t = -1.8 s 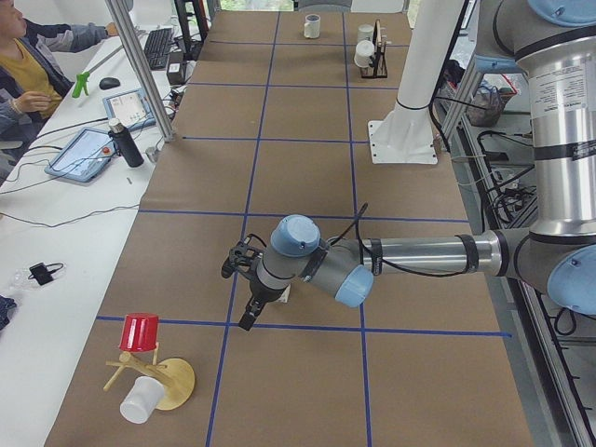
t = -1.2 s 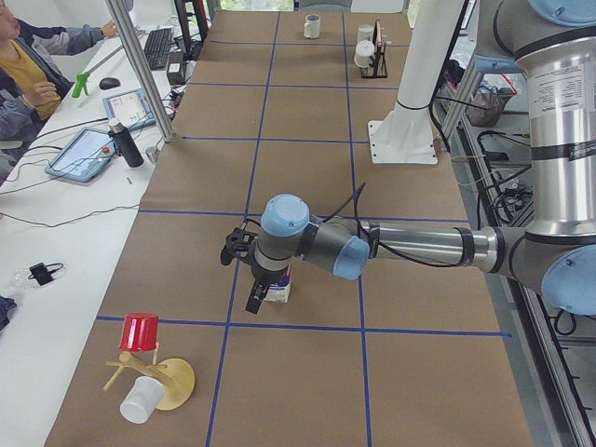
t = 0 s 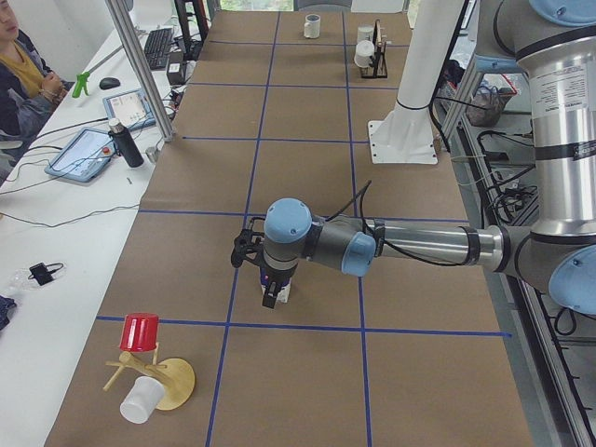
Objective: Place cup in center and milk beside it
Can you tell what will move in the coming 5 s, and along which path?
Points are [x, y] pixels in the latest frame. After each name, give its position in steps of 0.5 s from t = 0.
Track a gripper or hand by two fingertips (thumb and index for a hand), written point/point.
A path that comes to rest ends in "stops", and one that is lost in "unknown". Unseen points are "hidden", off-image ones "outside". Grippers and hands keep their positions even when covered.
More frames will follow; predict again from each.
white mug: [312, 26] [312, 26] [312, 26] [312, 26] [312, 26] [312, 26] [313, 27] [298, 34] [275, 46] [256, 67] [242, 100]
hand on the right: [60, 89]/[64, 95] [65, 83]/[72, 86] stops
robot's right gripper: outside outside [305, 4]/outside [308, 10]/[309, 3] [308, 15]/[309, 9] [312, 17]/[313, 12] [314, 18]/[315, 16] [310, 15]/[310, 15] [287, 20]/[287, 20] [256, 62]/[257, 62] [240, 101]/[240, 100]

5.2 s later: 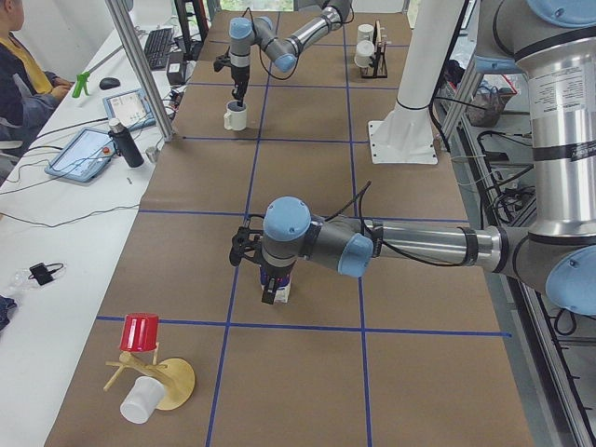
blue and white milk carton: [276, 277] [276, 277] [276, 277] [276, 277] [276, 277] [276, 277] [266, 235] [254, 178] [245, 135] [247, 128] [246, 127]
robot's left gripper: [268, 296]/[277, 265] [268, 296]/[277, 265] [265, 288]/[272, 257] [267, 267]/[269, 239] [270, 278]/[272, 250] [276, 282]/[278, 258] [264, 254]/[265, 240] [235, 174]/[235, 163] [246, 123]/[246, 116] [244, 120]/[245, 112] [239, 120]/[240, 108]
robot's right gripper: [240, 108]/[240, 107] [239, 112]/[241, 110] [232, 100]/[236, 95] [235, 67]/[242, 61] [239, 67]/[246, 61] [242, 71]/[249, 65] [242, 70]/[248, 64] [243, 64]/[249, 58] [253, 53]/[259, 47] [260, 50]/[265, 44] [260, 50]/[264, 44]

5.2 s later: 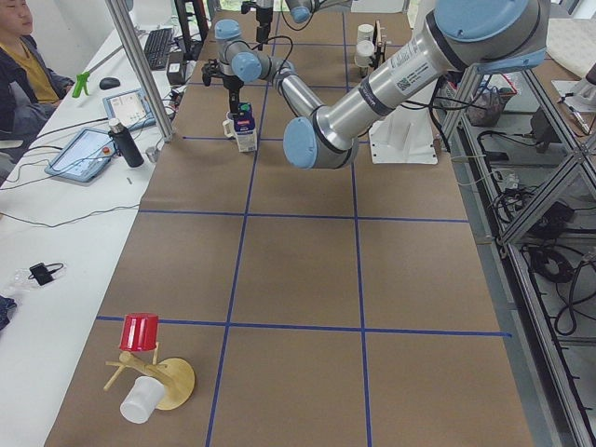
robot's left gripper: [233, 120]/[235, 103] [246, 178]/[252, 156] [251, 249]/[263, 225] [248, 268]/[259, 242] [243, 261]/[253, 235] [237, 251]/[248, 225] [240, 239]/[250, 213] [230, 235]/[240, 209] [222, 231]/[233, 206] [215, 228]/[226, 203] [224, 233]/[234, 207]
robot's right gripper: [260, 50]/[265, 44] [264, 41]/[267, 34] [280, 23]/[281, 16] [280, 24]/[280, 17] [277, 24]/[276, 17] [272, 24]/[271, 17] [272, 26]/[271, 19] [259, 32]/[258, 25] [245, 40]/[244, 32] [243, 42]/[242, 34] [251, 39]/[249, 31]

